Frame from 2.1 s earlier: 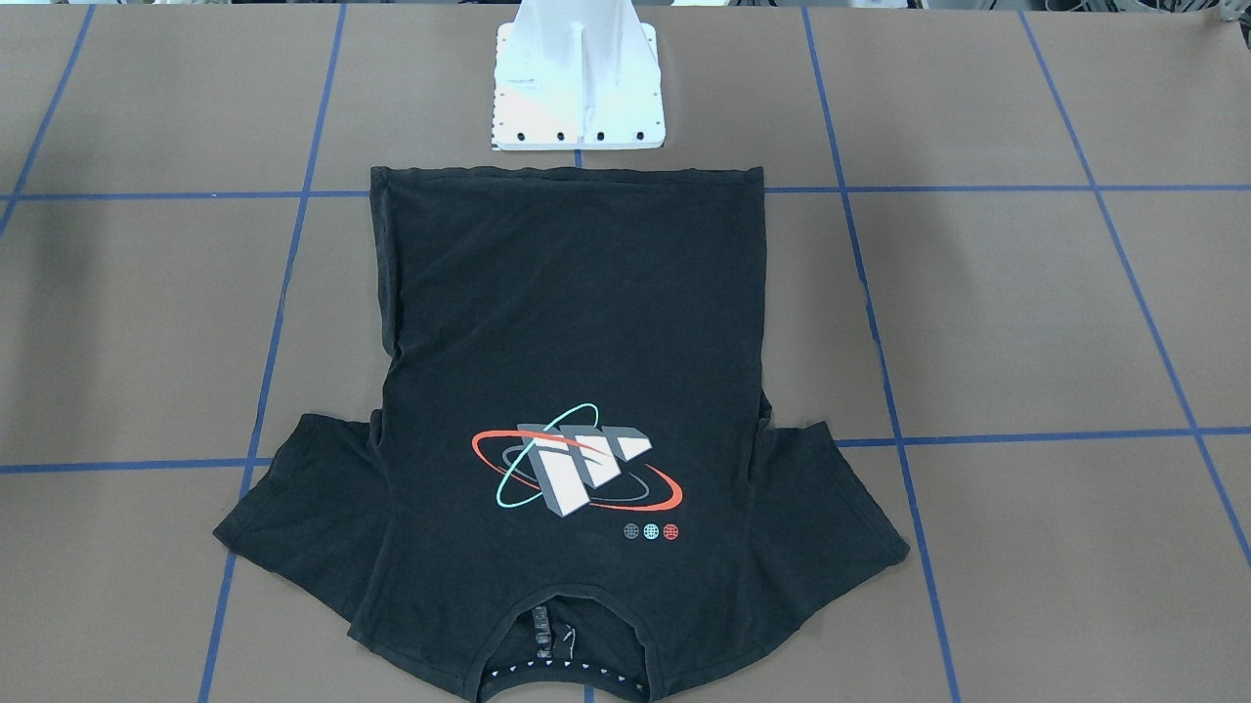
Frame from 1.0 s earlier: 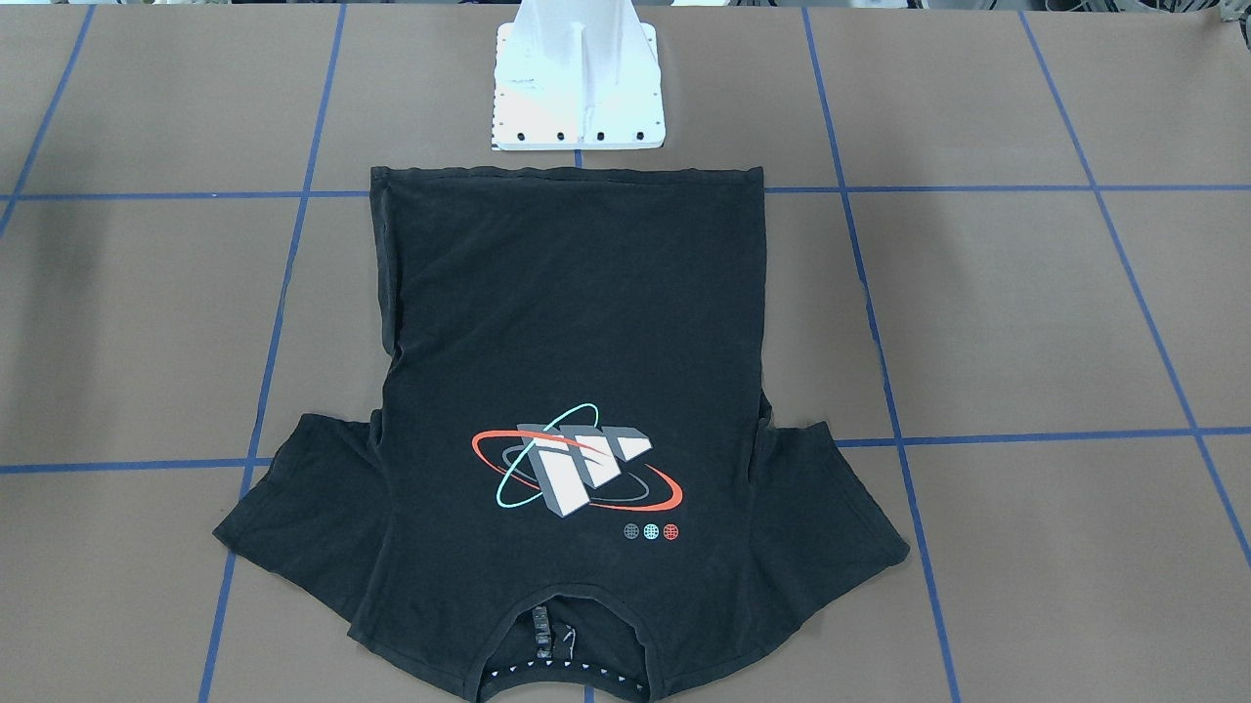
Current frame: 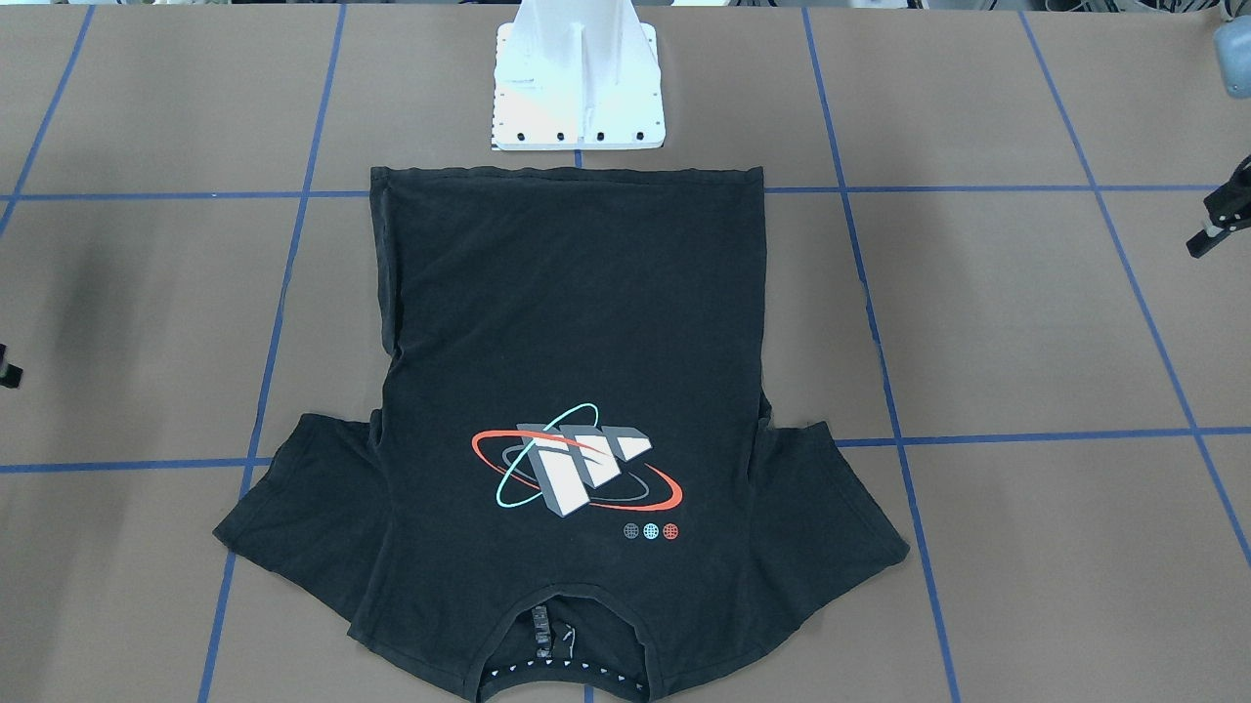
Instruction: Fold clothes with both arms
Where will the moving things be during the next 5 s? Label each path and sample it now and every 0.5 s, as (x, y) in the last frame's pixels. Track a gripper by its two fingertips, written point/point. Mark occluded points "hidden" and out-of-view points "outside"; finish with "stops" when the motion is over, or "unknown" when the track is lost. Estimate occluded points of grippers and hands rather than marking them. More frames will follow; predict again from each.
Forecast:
robot's left gripper: outside/(1194, 254) outside/(1186, 251) outside/(1185, 250) outside/(1185, 245) outside/(1185, 244) outside/(1185, 243) outside/(1184, 242) outside/(1183, 243) outside/(1182, 242) (1211, 291)/(1136, 258) (1116, 371)/(1041, 337)
robot's right gripper: (13, 373)/outside (142, 472)/(69, 473) (216, 516)/(146, 517) (242, 526)/(176, 532) (256, 536)/(198, 542) (234, 540)/(231, 540) (271, 528)/(270, 528) (420, 509)/(419, 509) (471, 527)/(470, 527) (482, 529)/(480, 529) (533, 506)/(484, 503)

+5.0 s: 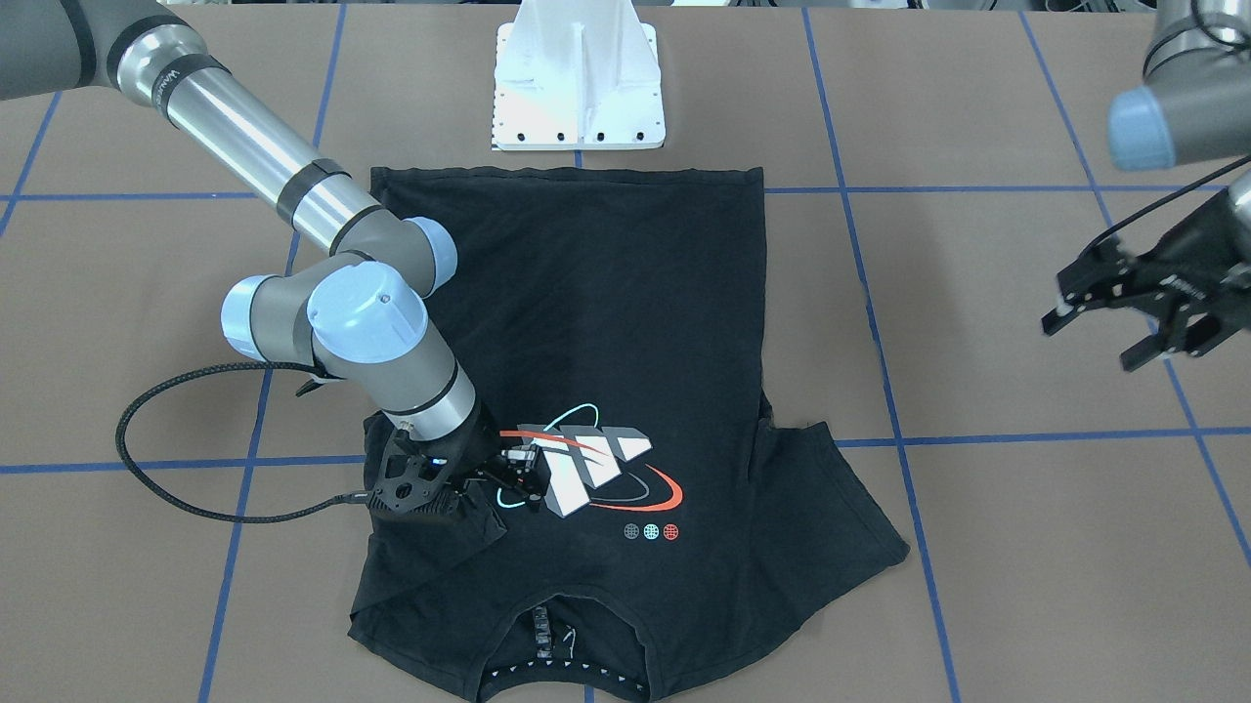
robot's left gripper: (1119, 367)/(1045, 333) (1037, 496)/(964, 462) (992, 552)/(925, 519) (941, 554)/(898, 533) (928, 553)/(888, 532) (920, 556)/(885, 538) (915, 555)/(885, 540) (895, 549)/(894, 549) (836, 513)/(836, 513) (703, 460)/(703, 460) (688, 498)/(688, 498)
robot's right gripper: (531, 507)/(483, 504) (513, 431)/(446, 431) (440, 363)/(376, 367) (430, 360)/(367, 365) (429, 362)/(366, 366) (429, 364)/(366, 367) (427, 365)/(364, 368) (426, 365)/(363, 368) (411, 359)/(349, 363) (394, 361)/(332, 363) (392, 365)/(330, 367)

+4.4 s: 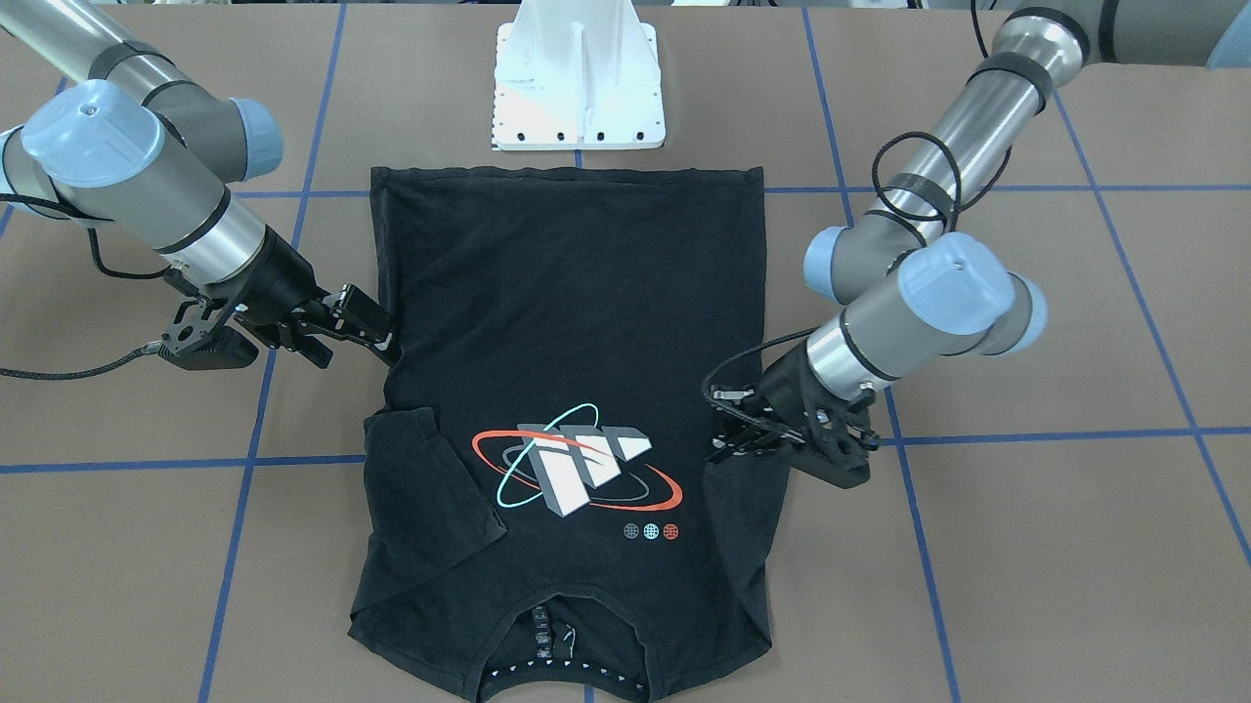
robot's left gripper: (712, 458)/(712, 458) (689, 495)/(688, 495) (678, 517)/(677, 517) (675, 516)/(649, 509) (718, 446)/(654, 422) (745, 381)/(684, 352) (753, 373)/(693, 345) (759, 371)/(700, 344) (770, 372)/(711, 346) stops
robot's right gripper: (395, 360)/(333, 363) (392, 364)/(330, 366) (391, 370)/(329, 371) (385, 377)/(324, 376) (355, 337)/(302, 327) (345, 256)/(304, 236) (381, 206)/(341, 189) (391, 188)/(352, 174) (395, 180)/(358, 168) (397, 175)/(361, 164) (389, 175)/(376, 170)

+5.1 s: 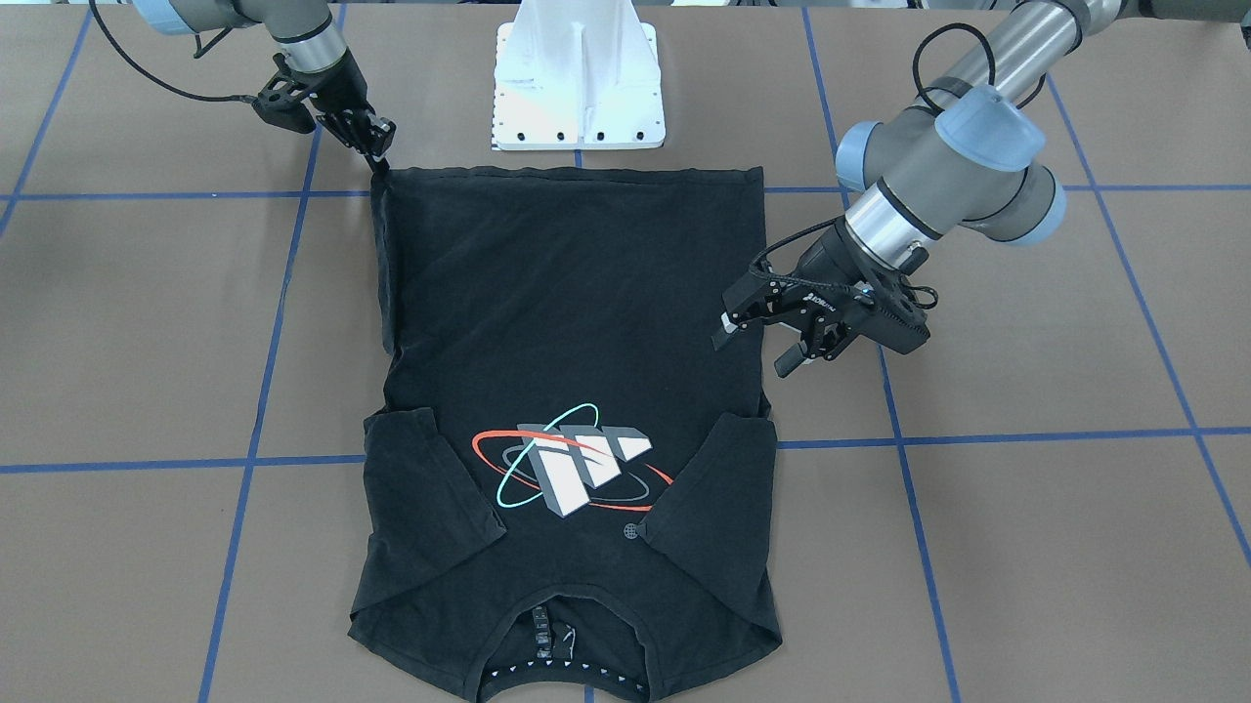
black printed T-shirt: (567, 432) (562, 423) (557, 415) (551, 407) (551, 406) (551, 406) (551, 406) (550, 405) (549, 403) (548, 401) (543, 383)
robot's left gripper: (773, 373)/(715, 348) (787, 354)/(733, 334) (800, 279)/(757, 271) (782, 209)/(741, 210) (771, 171)/(734, 175) (757, 165)/(727, 168) (750, 162)/(723, 165) (747, 159)/(723, 162) (742, 159)/(724, 160) (728, 152)/(728, 152) (719, 92)/(719, 92)
robot's right gripper: (385, 173)/(383, 172) (374, 156)/(373, 156) (362, 136)/(361, 136) (355, 133)/(354, 132) (354, 132)/(352, 131) (354, 131)/(352, 131) (353, 131)/(352, 131) (352, 132)/(351, 131) (352, 131)/(351, 131) (352, 130)/(351, 130) (329, 109)/(328, 108)

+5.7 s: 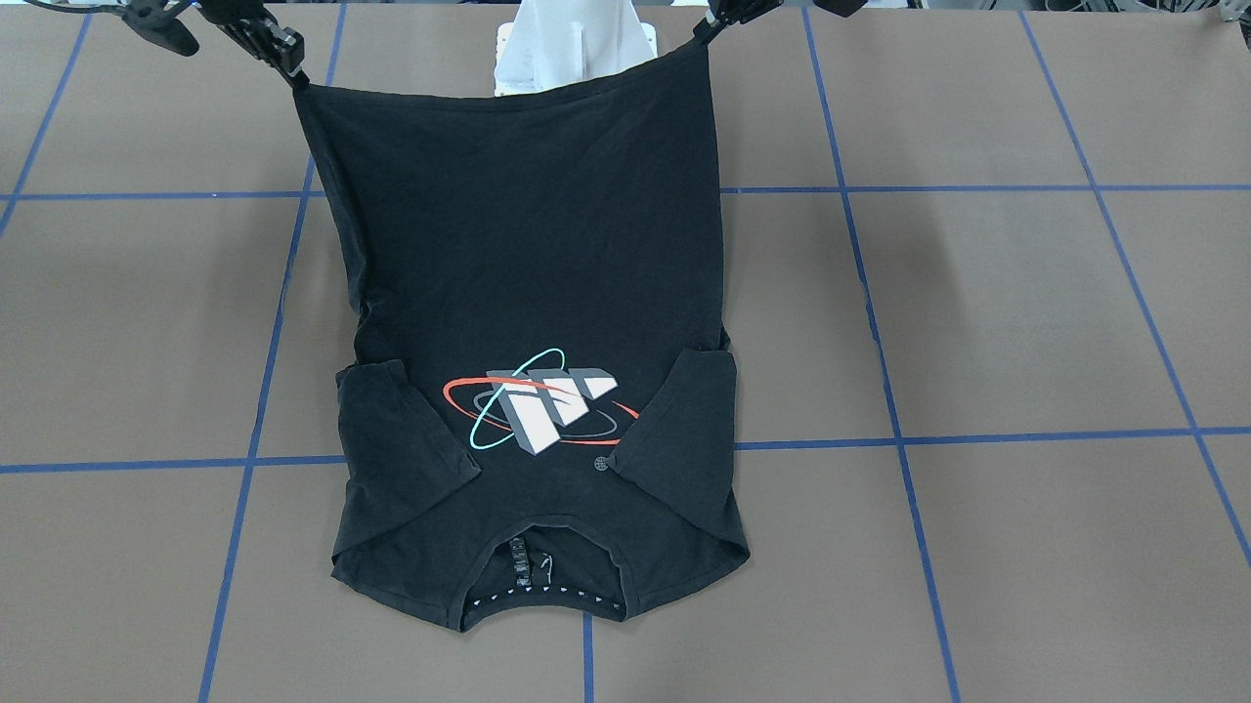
black printed T-shirt: (534, 344) (532, 372) (534, 411) (536, 440) (541, 450) (549, 457) stops
robot's left gripper: (695, 49)/(695, 49) (733, 150)/(733, 149) (768, 251)/(768, 251) (789, 335)/(788, 335) (785, 422)/(785, 422) (796, 471)/(796, 471) (807, 489)/(806, 489) (825, 491)/(803, 497) (824, 490)/(795, 497) stops
robot's right gripper: (296, 93)/(295, 92) (262, 167)/(261, 166) (257, 235)/(256, 234) (252, 317)/(251, 316) (286, 418)/(285, 416) (310, 471)/(309, 469) (310, 490)/(309, 489) (312, 508)/(310, 506) (337, 473)/(303, 441) (359, 370)/(330, 339) (387, 339)/(361, 312)

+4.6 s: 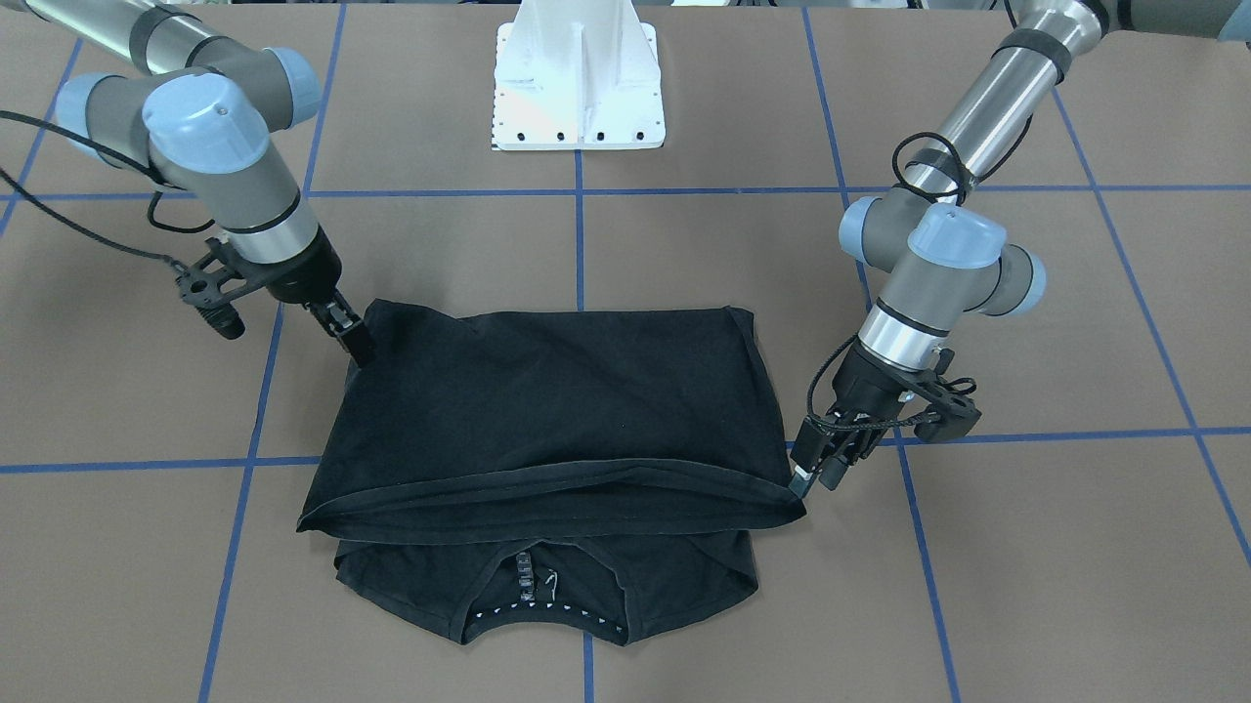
black printed T-shirt: (555, 465) (555, 465) (555, 465) (540, 445) (511, 406) (483, 367) (472, 338) (467, 313) (465, 301) stops
robot's left gripper: (823, 488)/(794, 495) (822, 488)/(793, 495) (821, 488)/(791, 495) (822, 488)/(793, 495) (819, 484)/(789, 490) (794, 444)/(764, 445) (765, 389)/(733, 389) (731, 314)/(696, 316) (710, 257)/(676, 260) (701, 246)/(669, 249) (694, 256)/(664, 259)
robot's right gripper: (366, 363)/(337, 333) (388, 337)/(362, 311) (385, 325)/(362, 302) (376, 310)/(376, 309) (355, 282)/(355, 282) (341, 189)/(341, 189) (366, 119)/(366, 118) (376, 90)/(375, 90) (383, 112)/(351, 80) (362, 146)/(327, 103) (356, 160)/(322, 116)

